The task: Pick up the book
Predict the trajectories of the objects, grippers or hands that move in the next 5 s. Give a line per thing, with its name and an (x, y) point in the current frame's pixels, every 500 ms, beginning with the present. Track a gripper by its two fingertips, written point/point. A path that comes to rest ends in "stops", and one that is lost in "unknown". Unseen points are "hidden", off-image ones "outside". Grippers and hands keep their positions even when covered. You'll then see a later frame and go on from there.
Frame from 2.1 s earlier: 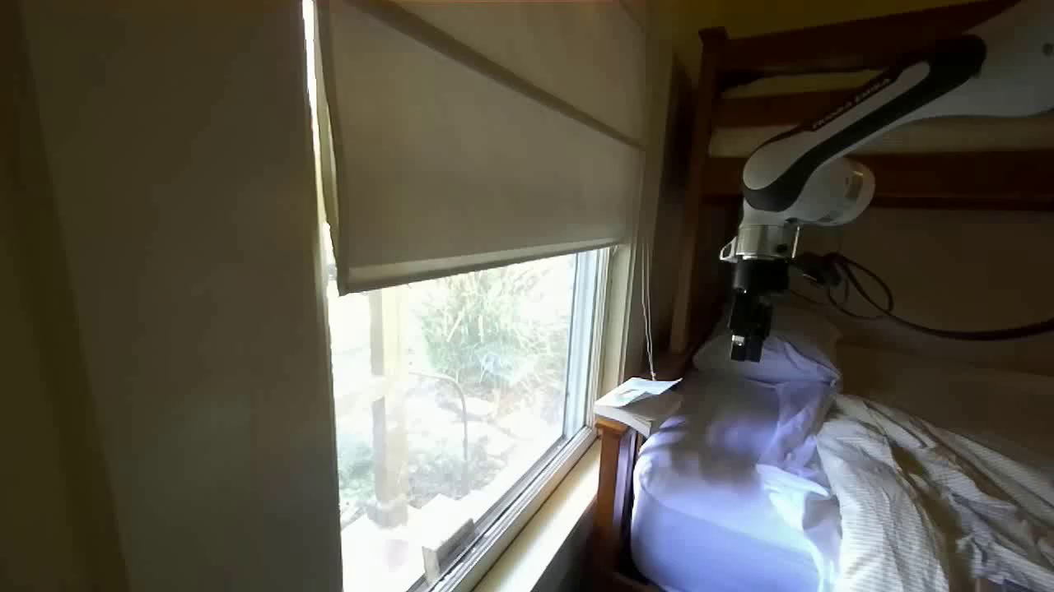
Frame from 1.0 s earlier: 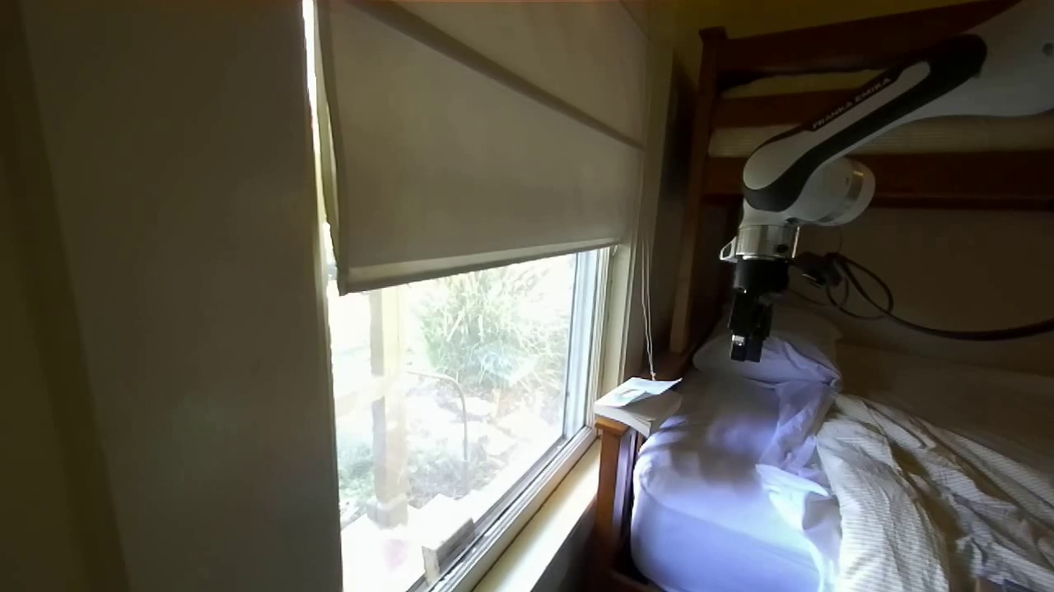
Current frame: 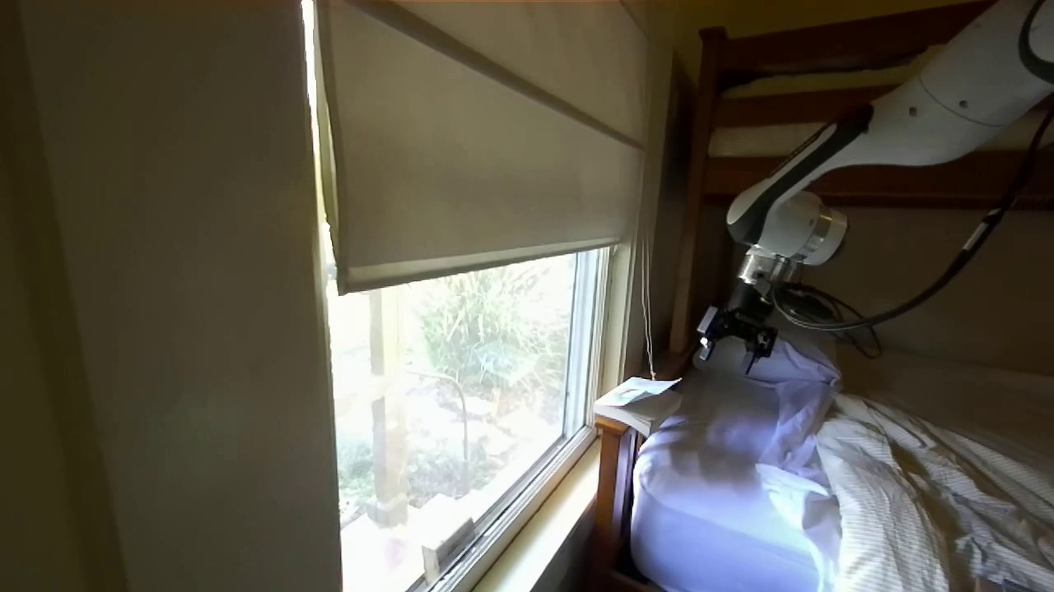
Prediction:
gripper: (744, 373)/(707, 362) (744, 400)/(704, 381) (734, 405)/(696, 381) (721, 405)/(687, 377) (714, 418)/(684, 387) (707, 423)/(678, 391) (701, 419)/(675, 387) (693, 422)/(668, 388) (707, 427)/(677, 395) (709, 407)/(682, 373) (697, 411)/(670, 377)

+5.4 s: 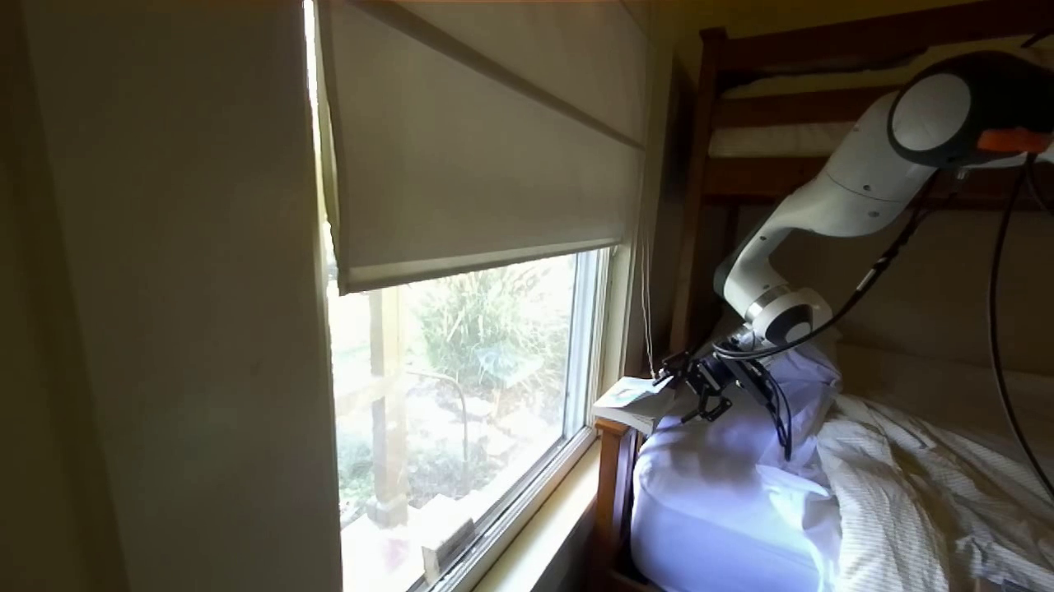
gripper: (683, 422)/(656, 389) (683, 433)/(654, 402) (662, 423)/(644, 402) (653, 415)/(650, 411) (671, 400)/(671, 400) (700, 391)/(692, 381) (708, 395)/(686, 367) (724, 394)/(696, 362) (730, 373)/(701, 343) (711, 387)/(681, 358) (700, 390)/(670, 363)

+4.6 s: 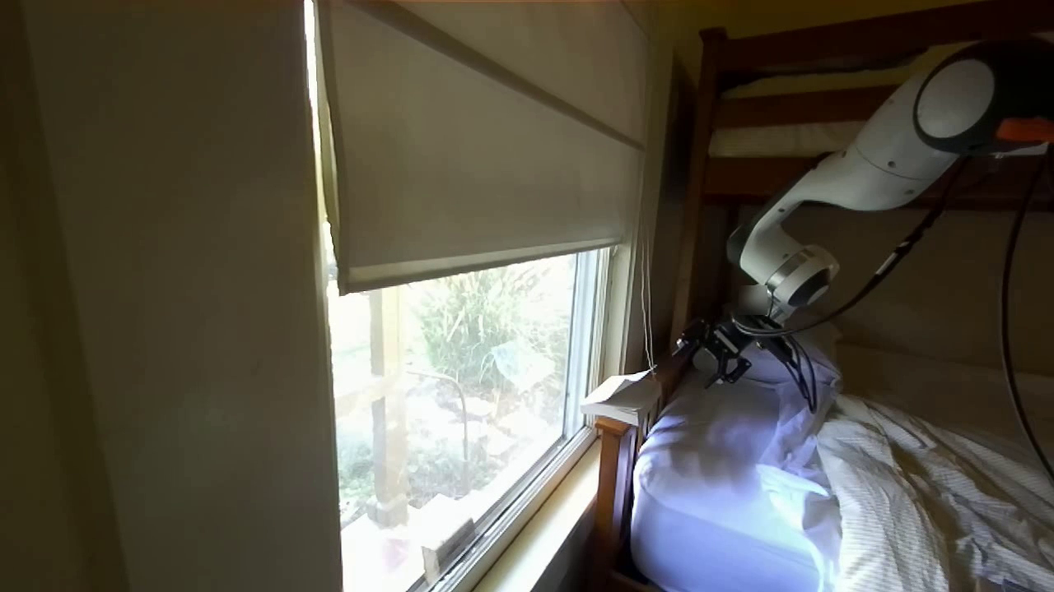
paperback book: (622, 400) (622, 400) (622, 400) (622, 400) (622, 400) (623, 400) (630, 400) (646, 404) (655, 442) stops
gripper: (706, 387)/(676, 359) (698, 391)/(669, 363) (691, 392)/(662, 364) (674, 398)/(644, 371) (670, 411)/(640, 385) (669, 421)/(638, 395) (676, 421)/(645, 395) (684, 422)/(660, 401) (674, 415)/(667, 408) (674, 410)/(673, 409) (709, 412)/(692, 398)

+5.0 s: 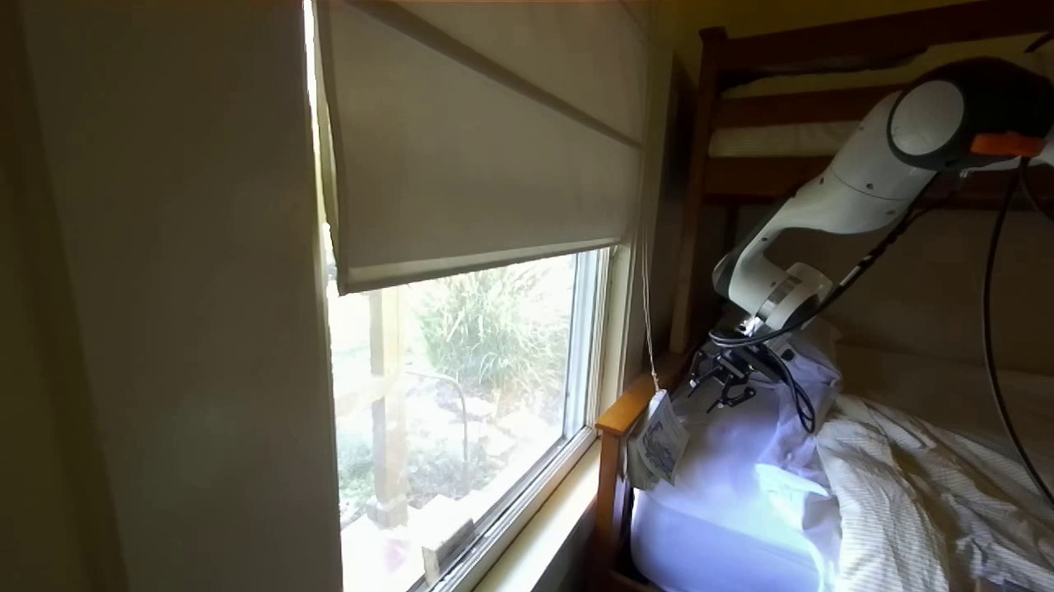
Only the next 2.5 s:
gripper: (709, 412)/(692, 398) (764, 418)/(725, 397) (778, 414)/(739, 392) (778, 429)/(739, 411) (733, 446)/(694, 433) (742, 450)/(698, 432)

